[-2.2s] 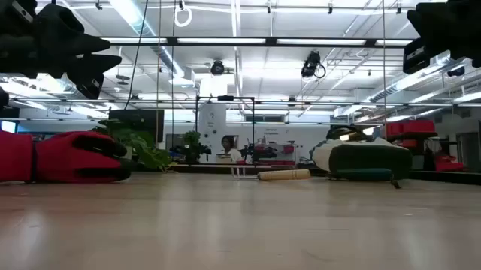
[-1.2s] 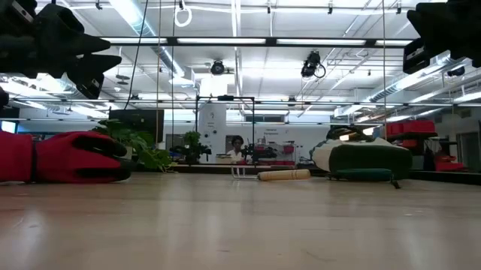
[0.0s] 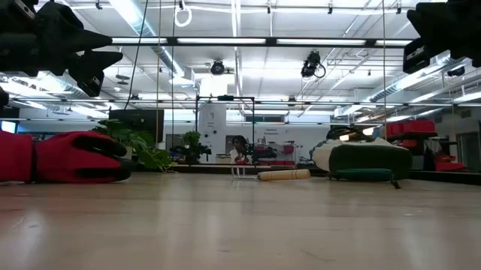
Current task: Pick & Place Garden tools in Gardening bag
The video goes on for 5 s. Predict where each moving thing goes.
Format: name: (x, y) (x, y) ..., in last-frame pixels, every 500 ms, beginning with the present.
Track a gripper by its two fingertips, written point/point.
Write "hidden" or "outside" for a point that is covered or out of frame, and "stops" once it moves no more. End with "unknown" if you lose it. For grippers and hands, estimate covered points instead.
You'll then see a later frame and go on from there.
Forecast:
robot's left gripper: (120, 57)/(110, 43) (123, 59)/(114, 46) (124, 60)/(116, 47) (126, 62)/(119, 50) stops
robot's right gripper: (416, 10)/(409, 16) outside (379, 27)/(379, 31) (350, 67)/(353, 67) (354, 105)/(357, 104) (355, 125)/(365, 119) (357, 132)/(368, 124) (353, 141)/(363, 134) (351, 140)/(362, 134) (352, 144)/(360, 139) (360, 143)/(364, 140)

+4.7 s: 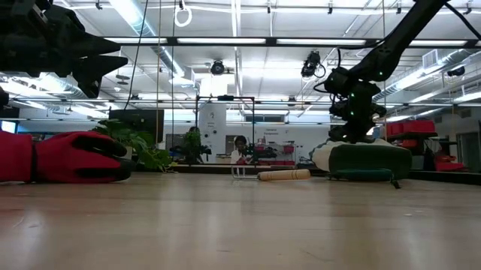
cream and green canvas gardening bag: (361, 157) (362, 157) (362, 157) (363, 157) (363, 157) (363, 158) (364, 158) (366, 159) (368, 159) (352, 147) (336, 136)
robot's right gripper: (354, 143)/(359, 140) (359, 146)/(363, 143) (364, 146)/(368, 143) (362, 146)/(371, 140) (365, 148)/(373, 144) (367, 157)/(375, 151) (367, 158)/(375, 152) (372, 162)/(376, 159) (376, 163)/(376, 163) (353, 135)/(353, 135) (333, 107)/(333, 107)

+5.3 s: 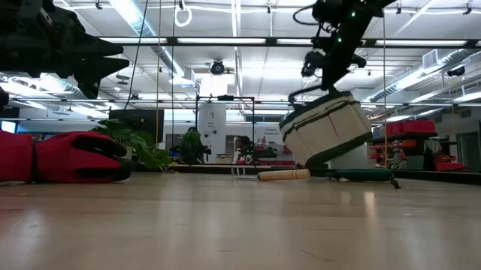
cream and green canvas gardening bag: (326, 129) (298, 100) (280, 79) (254, 47) (240, 63) (224, 94) (218, 107) (218, 103) (207, 106) (208, 112) (225, 113)
robot's left gripper: (127, 64)/(122, 52) (127, 64)/(122, 52) (127, 64)/(122, 52) (128, 60)/(122, 48) (128, 60)/(122, 47) (128, 58)/(122, 45) (127, 55)/(121, 41) (127, 53)/(120, 39) (127, 47)/(120, 33) stops
robot's right gripper: (323, 88)/(323, 88) (299, 58)/(299, 58) (278, 21)/(278, 21) outside outside (239, 15)/(239, 15) (240, 11)/(240, 11) (240, 5)/(240, 5) (231, 34)/(231, 34) (235, 43)/(235, 43) (271, 68)/(271, 68)

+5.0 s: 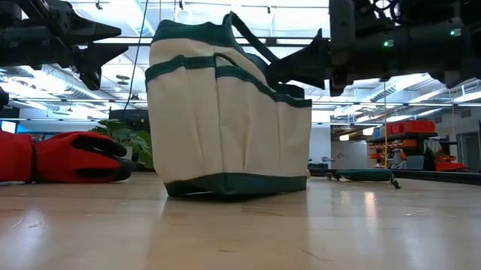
robot's left gripper: (127, 47)/(120, 33) (127, 46)/(120, 32) (126, 41)/(119, 24) (146, 33)/(140, 15) (176, 36)/(175, 17) (204, 26)/(207, 5) (212, 64)/(220, 45) (211, 68)/(220, 49) (209, 70)/(219, 50) (210, 76)/(220, 56) (211, 82)/(224, 59)
robot's right gripper: (271, 68)/(271, 68) (279, 61)/(279, 61) (285, 56)/(285, 57) (290, 50)/(290, 51) (294, 46)/(294, 47) (297, 44)/(297, 46) (297, 47)/(297, 48) stops

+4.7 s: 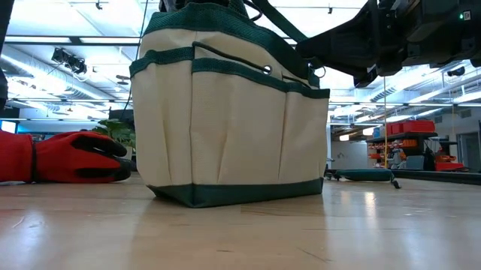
robot's left gripper: (210, 76)/(221, 56) (212, 87)/(226, 64) (211, 105)/(226, 85) (212, 103)/(221, 92) (217, 101)/(217, 100) (212, 107)/(212, 107) (202, 115)/(203, 115) (199, 120)/(199, 120) (198, 121)/(199, 120) (206, 114)/(208, 112) (207, 114)/(209, 112)
robot's right gripper: (298, 50)/(297, 51) (298, 50)/(297, 51) (298, 50)/(298, 52) (298, 51)/(298, 52) (298, 51)/(298, 52) (298, 54)/(298, 55) (303, 42)/(303, 42) (309, 34)/(309, 34) (315, 30)/(315, 30) (311, 33)/(311, 34) (311, 33)/(311, 36)

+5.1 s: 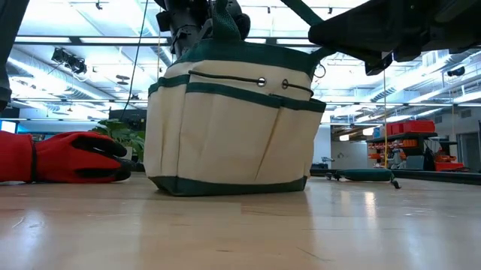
robot's left gripper: (207, 114)/(209, 111) (207, 114)/(210, 110) (203, 116)/(213, 101) (224, 63)/(233, 47) outside outside outside stops
robot's right gripper: (311, 33)/(311, 36) (311, 33)/(311, 36) (311, 35)/(311, 37) (311, 38)/(311, 41) (311, 37)/(311, 39) (311, 35)/(311, 38) (310, 38)/(310, 41) (310, 45)/(311, 47) (309, 34)/(312, 46) (327, 4)/(330, 22) outside

